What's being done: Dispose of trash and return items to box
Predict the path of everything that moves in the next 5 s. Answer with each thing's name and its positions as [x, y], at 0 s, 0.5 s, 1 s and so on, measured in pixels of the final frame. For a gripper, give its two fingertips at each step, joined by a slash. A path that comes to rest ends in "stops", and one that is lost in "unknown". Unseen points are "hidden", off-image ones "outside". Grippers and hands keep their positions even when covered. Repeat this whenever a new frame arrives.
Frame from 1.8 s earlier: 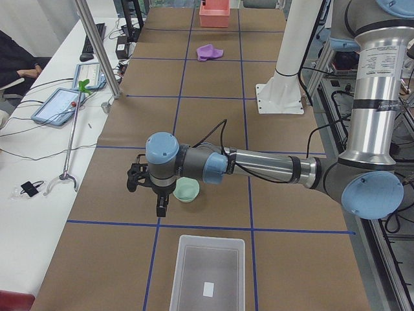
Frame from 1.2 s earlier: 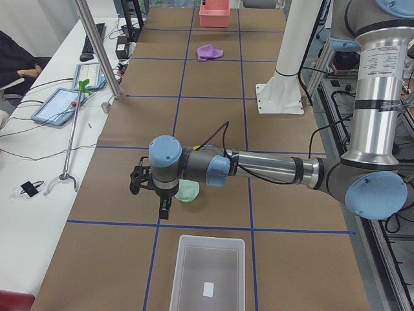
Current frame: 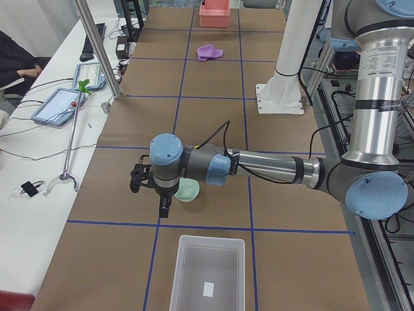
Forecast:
pale green bowl: [186, 190] [186, 190] [186, 190] [186, 190] [186, 190] [186, 188] [184, 184] [183, 181] [175, 193] [168, 204] hidden
robot's left gripper: [165, 214]/[169, 191] [163, 211]/[167, 188] [162, 210]/[164, 188] [166, 214]/[166, 193] [181, 208]/[181, 189] [187, 209]/[187, 194] [189, 201]/[189, 201] [185, 196]/[185, 195] [176, 204]/[176, 204] [169, 231]/[169, 230] [167, 257]/[168, 256]
robot's right gripper: [204, 8]/[206, 3] [201, 6]/[203, 1] [201, 6]/[202, 1] [200, 6]/[201, 2] [200, 6]/[201, 2] [200, 8]/[201, 4] [200, 10]/[201, 6] [202, 18]/[203, 14] [205, 33]/[203, 28] [207, 47]/[204, 41] [209, 52]/[207, 46]

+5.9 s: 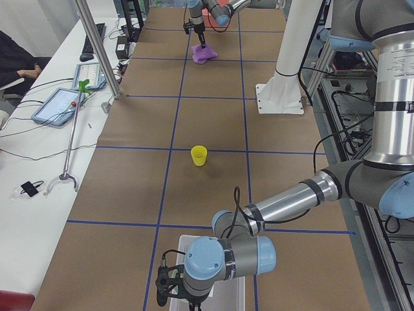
purple cloth: [203, 54] [200, 38] [196, 22] [196, 9] [204, 5] [212, 2] [215, 3] [216, 6] [215, 10] stops
robot's left gripper: [191, 302]/[191, 301] outside outside [177, 294]/[177, 262] [168, 213]/[165, 188] [180, 172]/[176, 153] [185, 163]/[181, 145] [188, 162]/[184, 145] [196, 163]/[193, 147] [199, 168]/[198, 154] [200, 167]/[200, 161]
robot's right gripper: [204, 50]/[204, 50] [198, 37]/[198, 37] [196, 16]/[196, 16] outside outside outside outside outside outside outside outside

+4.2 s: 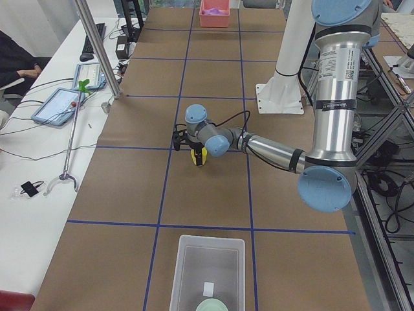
yellow cup: [199, 155] [197, 155] [195, 155] [193, 154] hidden hidden hidden hidden hidden [213, 260] [214, 261]
robot's left gripper: [198, 165]/[197, 150] [200, 170]/[199, 159] [202, 160]/[202, 159] [196, 161]/[195, 160] [182, 188]/[182, 187] [182, 228]/[182, 227] [194, 260]/[193, 259] [205, 269]/[205, 268] [211, 266]/[211, 265] [215, 268]/[215, 267] [214, 282]/[213, 264]
robot's right gripper: outside outside outside [205, 1]/outside [206, 7]/[207, 2] stops

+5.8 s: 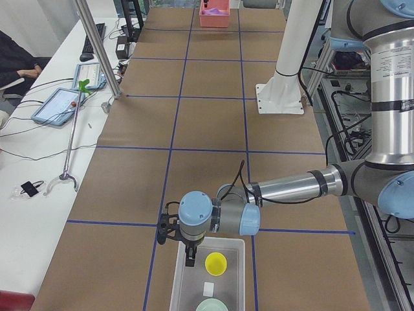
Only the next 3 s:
robot's left gripper: [189, 259]/[192, 233] [169, 227]/[175, 203] [169, 215]/[173, 192] [172, 221]/[176, 197] stops

